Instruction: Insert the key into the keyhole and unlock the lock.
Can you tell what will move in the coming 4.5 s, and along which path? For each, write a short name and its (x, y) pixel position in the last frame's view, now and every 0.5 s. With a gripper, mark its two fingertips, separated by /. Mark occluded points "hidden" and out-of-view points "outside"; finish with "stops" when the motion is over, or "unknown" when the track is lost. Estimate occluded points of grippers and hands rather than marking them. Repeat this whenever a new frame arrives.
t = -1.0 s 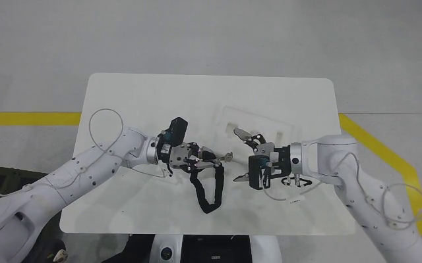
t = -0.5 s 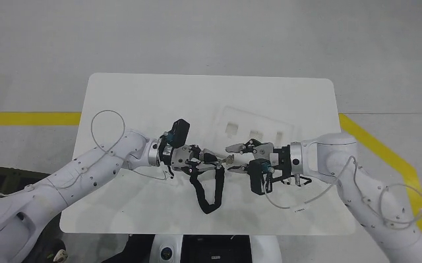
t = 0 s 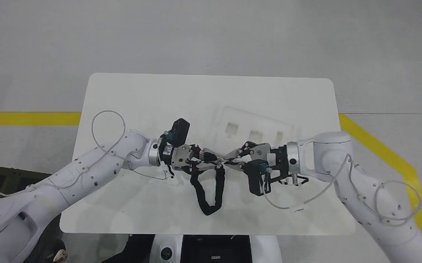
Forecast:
black chain lock: (208, 185) (208, 185) (208, 184) (206, 184) (201, 181) (197, 176) stops
small metal key: (226, 161) (225, 159) (224, 156) (216, 154) (201, 146) (189, 135) stops
robot's left gripper: (217, 162)/(217, 164) (217, 162)/(216, 164) (216, 162)/(215, 164) (208, 158)/(208, 160) (184, 151)/(184, 153) (179, 142)/(179, 143) (174, 128)/(181, 149) (151, 95)/(165, 133) (134, 73)/(152, 113) (124, 63)/(147, 103)
robot's right gripper: (224, 165)/(223, 158) (222, 161)/(222, 160) (218, 156)/(218, 155) (223, 174)/(224, 134) (237, 165)/(244, 120) (243, 163)/(252, 122) (245, 163)/(255, 123) (265, 139)/(286, 104) (294, 118)/(330, 89) (301, 112)/(340, 85)

